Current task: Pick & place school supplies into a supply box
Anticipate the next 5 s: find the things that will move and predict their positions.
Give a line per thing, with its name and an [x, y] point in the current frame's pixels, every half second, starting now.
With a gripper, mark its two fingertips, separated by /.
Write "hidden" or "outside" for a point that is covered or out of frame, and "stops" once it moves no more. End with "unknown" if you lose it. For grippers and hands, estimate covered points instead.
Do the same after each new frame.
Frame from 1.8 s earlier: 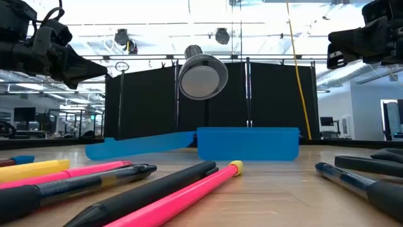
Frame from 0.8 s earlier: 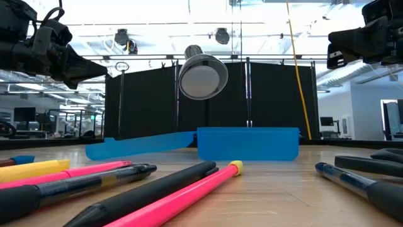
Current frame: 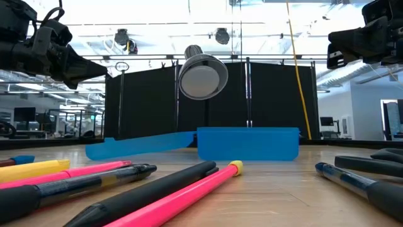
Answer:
robot's left gripper: [114, 69]/[113, 67] [114, 69]/[113, 67] [114, 69]/[113, 67] [114, 64]/[113, 62] [104, 32]/[102, 29] [125, 26]/[125, 24] [118, 52]/[120, 51] [19, 117]/[24, 116] [45, 125]/[58, 122] [25, 160]/[56, 162] [26, 174]/[57, 176]
robot's right gripper: [331, 41]/[331, 41] [331, 41]/[331, 41] [331, 41]/[331, 41] [331, 40]/[331, 40] [330, 40]/[330, 40] [330, 40]/[330, 40] [330, 29]/[330, 29] [331, 24]/[331, 24] stops

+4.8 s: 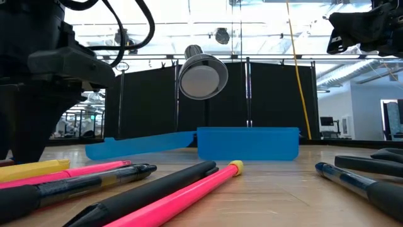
red pencil with blue eraser: [9, 163] [9, 163] [31, 158] [83, 89] [147, 8] [220, 34] [241, 78] [219, 104] [213, 121] hidden hidden
blue plastic supply box: [208, 144] [208, 144] [208, 144] [208, 144] [208, 144] [208, 144] [208, 144] [208, 144] [207, 144] [202, 143] [197, 142]
robot's left gripper: [24, 173]/[55, 176] [46, 175]/[58, 176] [67, 167]/[71, 167] [118, 97]/[121, 96] [200, 15]/[202, 13] [231, 37]/[233, 36] [246, 77]/[247, 76] [224, 93]/[225, 93] [221, 109]/[222, 109] [218, 117]/[219, 117] [221, 133]/[223, 133]

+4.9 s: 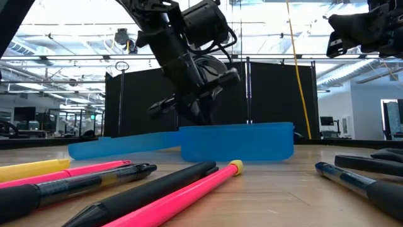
blue plastic supply box: [198, 143] [192, 139] [195, 144] [190, 144] [186, 143] [187, 145] [187, 145] [196, 145] [190, 144] stops
robot's left gripper: [220, 127]/[221, 127] [224, 138]/[229, 136] [227, 122]/[232, 120] [213, 130]/[217, 128] [210, 131]/[225, 127] [239, 111]/[249, 107] [240, 113]/[241, 113] [235, 148]/[235, 148] [239, 120]/[239, 120] [237, 120]/[237, 120] [231, 125]/[231, 126]

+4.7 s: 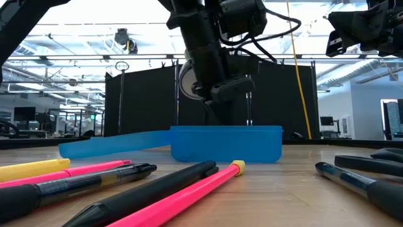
robot's left gripper: [236, 123]/[236, 124] [230, 125]/[230, 125] [213, 133]/[213, 133] [213, 142]/[213, 142] [224, 99]/[226, 100] [121, 27]/[124, 23] [82, 72]/[84, 69] [133, 20]/[132, 20] [117, 23]/[117, 23] [113, 39]/[113, 39] [125, 49]/[125, 48]
robot's right gripper: [330, 22]/[330, 22] [329, 25]/[329, 25] [329, 24]/[329, 24] [330, 23]/[329, 23] [330, 22]/[330, 22] [329, 27]/[329, 27] [329, 28]/[329, 28] [329, 35]/[329, 35] [329, 37]/[329, 37] [330, 43]/[330, 43] [326, 7]/[326, 7]

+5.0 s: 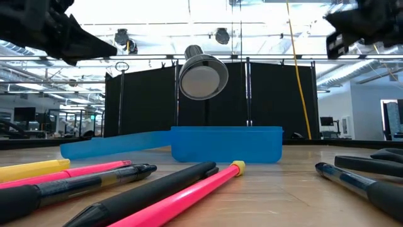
black-handled scissors: [389, 163] [389, 163] [389, 163] [389, 163] [389, 163] [389, 163] [389, 163] [392, 163] [391, 163] [381, 161] [375, 161]
robot's left gripper: [125, 49]/[125, 48] [134, 59]/[135, 59] [142, 66]/[142, 66] [142, 78]/[143, 78] [142, 87]/[143, 87] stops
robot's right gripper: [326, 7]/[326, 7] outside outside [353, 66]/[353, 66] [324, 83]/[343, 100] [382, 115]/outside [361, 115]/[388, 124] [386, 148]/outside [395, 175]/outside [369, 173]/[370, 170] [389, 192]/[390, 191]

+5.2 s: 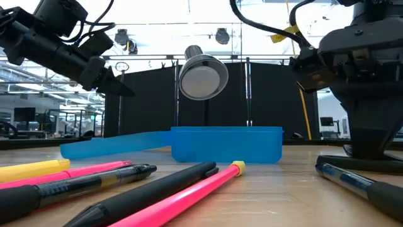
black-handled scissors: [375, 161] [368, 159] [344, 139] [313, 92] [282, 45] [244, 70] [222, 89] [226, 102] [230, 117] hidden hidden
robot's right gripper: [392, 194]/[393, 193] [342, 147]/[343, 148] [323, 120]/[324, 121] [287, 80]/[288, 81] [248, 36]/[248, 37] [239, 63]/[240, 64] [225, 79]/[226, 79] [230, 88]/[230, 89] [231, 103]/[232, 103] [230, 122]/[231, 122] [238, 135]/[239, 135]

